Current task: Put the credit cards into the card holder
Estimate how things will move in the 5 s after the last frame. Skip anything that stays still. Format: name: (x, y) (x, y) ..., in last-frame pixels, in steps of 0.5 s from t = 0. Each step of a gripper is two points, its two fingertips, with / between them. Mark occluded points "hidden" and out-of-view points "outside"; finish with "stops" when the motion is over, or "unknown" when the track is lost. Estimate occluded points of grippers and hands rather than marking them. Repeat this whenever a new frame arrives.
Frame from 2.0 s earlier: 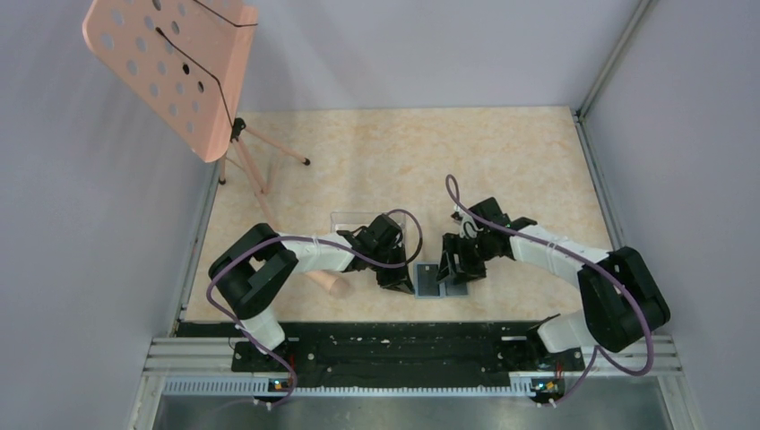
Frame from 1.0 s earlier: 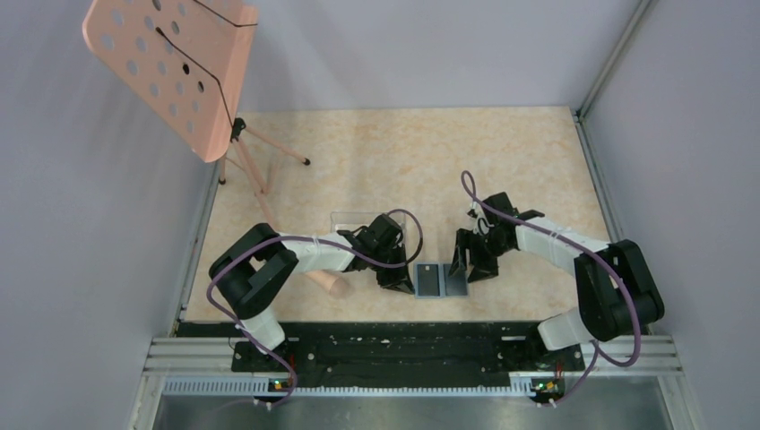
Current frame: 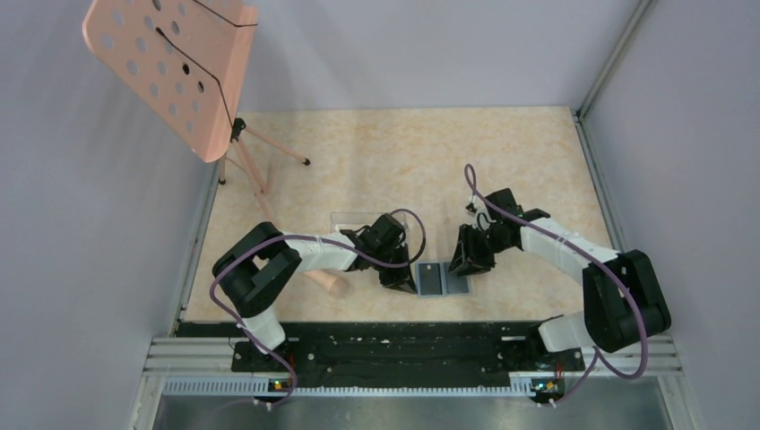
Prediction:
robot's left gripper: (416, 291)/(416, 291) (417, 291)/(417, 291) (417, 291)/(417, 291) (417, 291)/(417, 291) (418, 291)/(418, 291) (416, 290)/(420, 289) (418, 275)/(426, 274) (394, 241)/(402, 238) (375, 227)/(382, 224) (388, 233)/(391, 233) (391, 237)/(391, 237)
robot's right gripper: (449, 271)/(458, 274) (460, 274)/(470, 276) (454, 278)/(463, 281) (456, 274)/(457, 274) (453, 272)/(454, 272) (454, 273)/(471, 273) (455, 267)/(468, 267) (437, 265)/(448, 266) (407, 237)/(417, 240) (403, 238)/(407, 239) (404, 238)/(407, 239)

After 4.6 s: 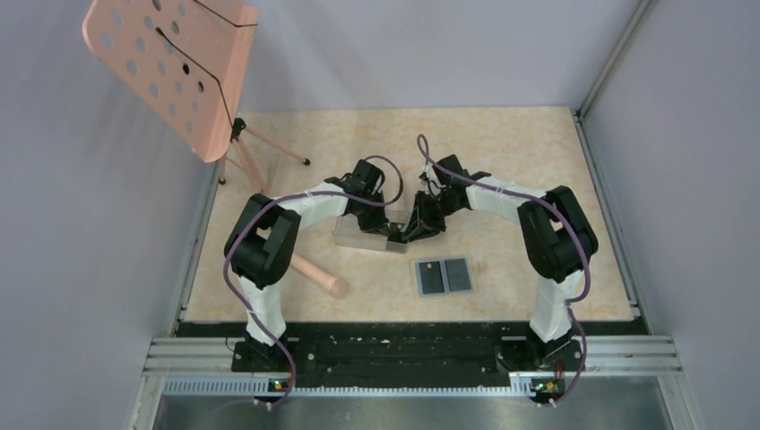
black credit card: (397, 233) (393, 233) (394, 233) (395, 234) (399, 234) (400, 232) (395, 233) (390, 235) (386, 229) (396, 237) (413, 254)
clear plastic box: (372, 229) (368, 232) (368, 232) (369, 233) (373, 233) (373, 233) (371, 234) (369, 235) (359, 235) stops
robot's left gripper: (389, 234)/(389, 234) (394, 236)/(394, 236) (382, 236)/(386, 236) (386, 242)/(389, 242) (390, 242)/(390, 242) (396, 236)/(396, 236) (401, 239)/(403, 239) (393, 240)/(393, 240) (378, 220)/(378, 220) (408, 246)/(408, 246) (439, 271)/(439, 271)
robot's right gripper: (404, 238)/(408, 240) (404, 238)/(407, 239) (405, 238)/(407, 239) (404, 239)/(406, 240) (406, 240)/(409, 241) (407, 240)/(409, 241) (407, 241)/(409, 242) (401, 238)/(410, 241) (379, 234)/(388, 238) (441, 233)/(452, 239) (465, 275)/(477, 282)

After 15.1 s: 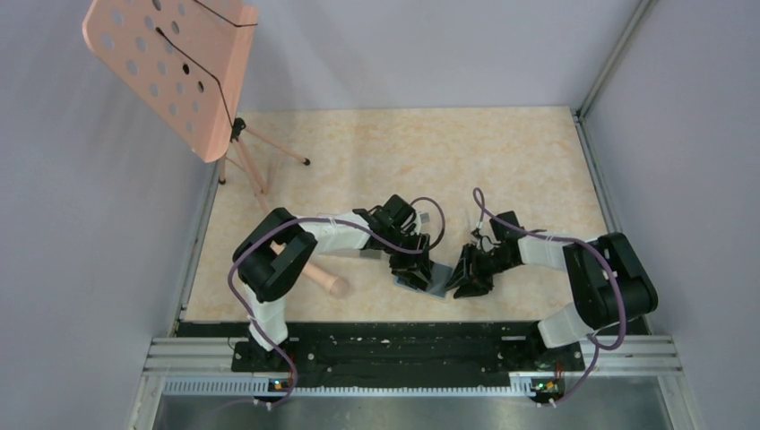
robot's left gripper: (419, 282)/(432, 282) (423, 283)/(438, 284) (412, 279)/(429, 282) (411, 279)/(427, 282) (406, 273)/(421, 275) (407, 273)/(411, 273) (414, 274)/(414, 274) (420, 277)/(420, 277) (426, 280)/(426, 280) (418, 283)/(426, 283) (409, 277)/(424, 281)

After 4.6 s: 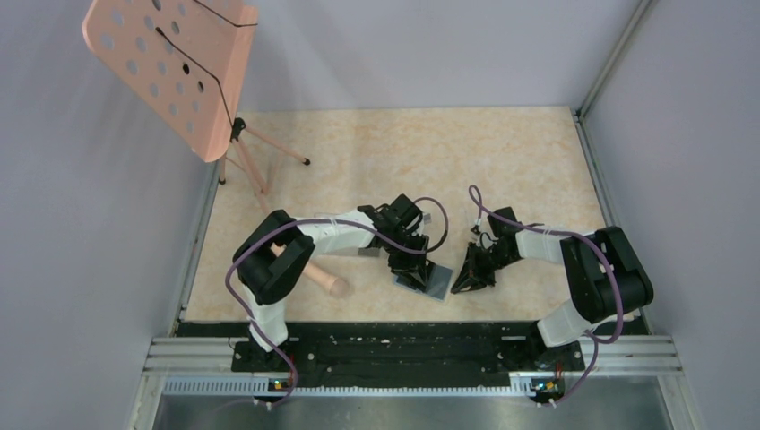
blue folding card holder: (424, 278) (424, 278) (424, 278) (423, 279) (425, 273) (426, 272) (433, 268) (437, 265) (437, 265) (440, 266) (445, 267)
black credit card: (411, 274) (411, 274) (411, 274) (410, 277) (412, 272) (413, 270) (420, 265) (425, 263) (425, 263) (430, 263) hidden
black credit card: (423, 274) (422, 275) (428, 278) (436, 281) (439, 275) (441, 273) (447, 270) stops
robot's left gripper: (416, 281)/(425, 282) (407, 277)/(423, 281) (413, 279)/(422, 281) (426, 285)/(435, 288) (403, 271)/(423, 277) (391, 274)/(411, 274) (405, 272)/(421, 271) (394, 263)/(413, 264) (399, 255)/(419, 256) (415, 260)/(429, 259) (436, 254)/(446, 252)
robot's right gripper: (453, 291)/(453, 291) (453, 291)/(454, 291) (453, 291)/(454, 291) (453, 291)/(453, 291) (457, 282)/(458, 282) (459, 280)/(459, 280) (460, 280)/(460, 280) stops

